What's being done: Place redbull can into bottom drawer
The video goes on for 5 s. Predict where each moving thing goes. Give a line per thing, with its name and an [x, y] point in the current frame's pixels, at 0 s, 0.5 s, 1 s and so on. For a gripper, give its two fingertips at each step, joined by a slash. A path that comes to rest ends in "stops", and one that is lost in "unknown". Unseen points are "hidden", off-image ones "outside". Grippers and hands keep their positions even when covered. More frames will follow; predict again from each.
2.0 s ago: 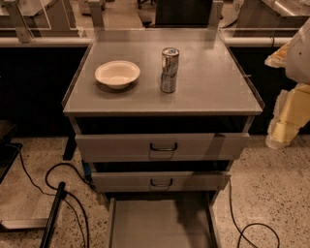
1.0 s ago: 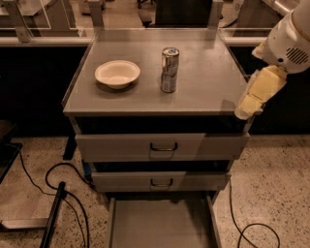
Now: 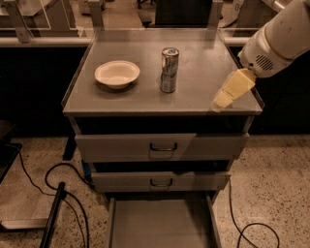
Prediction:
yellow-fingered gripper: [216, 108]/[220, 92] [200, 99]/[204, 85] [190, 96]/[195, 83] [176, 92]/[180, 79] [168, 91]/[172, 77] [162, 90]/[166, 77] [158, 89]/[162, 75] [155, 86]/[159, 74] [157, 82]/[158, 76] stops

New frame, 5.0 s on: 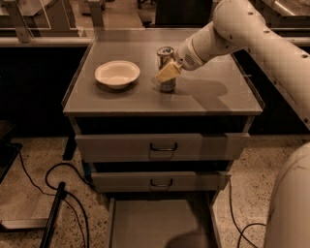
silver redbull can: [167, 69] [172, 70] [176, 72] [181, 74] [186, 77] [190, 92] [194, 107] [196, 133] [195, 155] [192, 181] [189, 196]
yellow-fingered gripper: [156, 80]/[157, 75] [161, 80]/[162, 75] [165, 82]/[166, 77] [169, 85]/[169, 79] [172, 88]/[173, 82] [176, 102]/[177, 96] [179, 116]/[180, 109] [180, 141]/[182, 135] [179, 162]/[181, 155] [176, 186]/[178, 180] [174, 199]/[176, 193]

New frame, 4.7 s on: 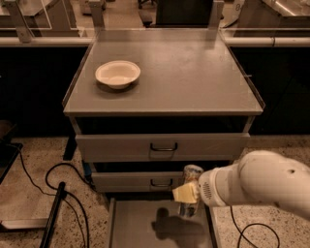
silver redbull can: [190, 191] [189, 198] [184, 210] [181, 223] [180, 230] [180, 230] [179, 229] [178, 228] [177, 230] [172, 233] [169, 233]
yellow-fingered gripper: [175, 195]/[177, 189] [174, 201]/[176, 195] [171, 211]/[173, 206] [169, 222]/[171, 217] [169, 228]/[171, 222] [169, 228]/[171, 223] [169, 226]/[171, 221] [168, 225]/[170, 221] [168, 227]/[170, 222] [165, 229]/[167, 225] [162, 230]/[164, 226]

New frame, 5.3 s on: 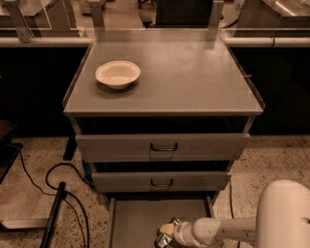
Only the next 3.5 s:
silver redbull can: [168, 233] [165, 233] [161, 232] [159, 235] [158, 235] [158, 236] [158, 238] [137, 226]
yellow-fingered gripper: [161, 230]/[163, 226] [158, 229]/[159, 225] [154, 229]/[155, 225] [151, 232]/[153, 228] [150, 232]/[153, 229] [150, 233]/[153, 229] [150, 233]/[153, 229] [152, 246]/[143, 226]

